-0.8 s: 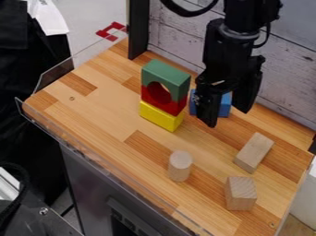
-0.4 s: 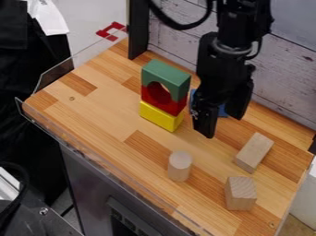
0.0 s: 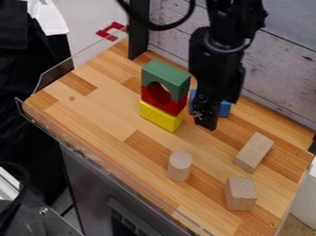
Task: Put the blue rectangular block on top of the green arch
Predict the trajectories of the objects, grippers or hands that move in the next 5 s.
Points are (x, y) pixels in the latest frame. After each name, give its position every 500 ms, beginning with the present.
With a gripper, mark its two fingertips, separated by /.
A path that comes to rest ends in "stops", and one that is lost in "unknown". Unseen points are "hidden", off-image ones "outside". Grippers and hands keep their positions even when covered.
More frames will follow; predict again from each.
blue rectangular block: (210, 103) (210, 103) (210, 103) (210, 103) (210, 103) (210, 103) (209, 102) (224, 100) (254, 90) (217, 62) (185, 45)
black robot gripper: (207, 127)/(226, 101) (212, 123)/(222, 96) (216, 118)/(219, 91) (217, 116)/(216, 89) (215, 116)/(213, 89) (213, 115)/(211, 91) (211, 113)/(210, 95) (222, 110)/(225, 94) (248, 101)/(257, 85) (209, 74)/(220, 59) (176, 58)/(188, 43)

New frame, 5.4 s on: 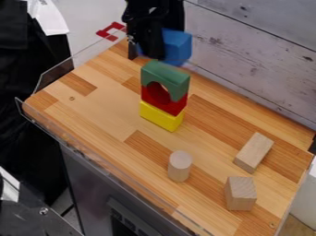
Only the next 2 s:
blue rectangular block: (165, 45) (167, 54) (169, 58) (170, 61) (170, 61)
black robot gripper: (156, 58)/(169, 43) (159, 65)/(172, 51) (161, 66)/(177, 52) (163, 67)/(186, 50) (165, 68)/(191, 51)

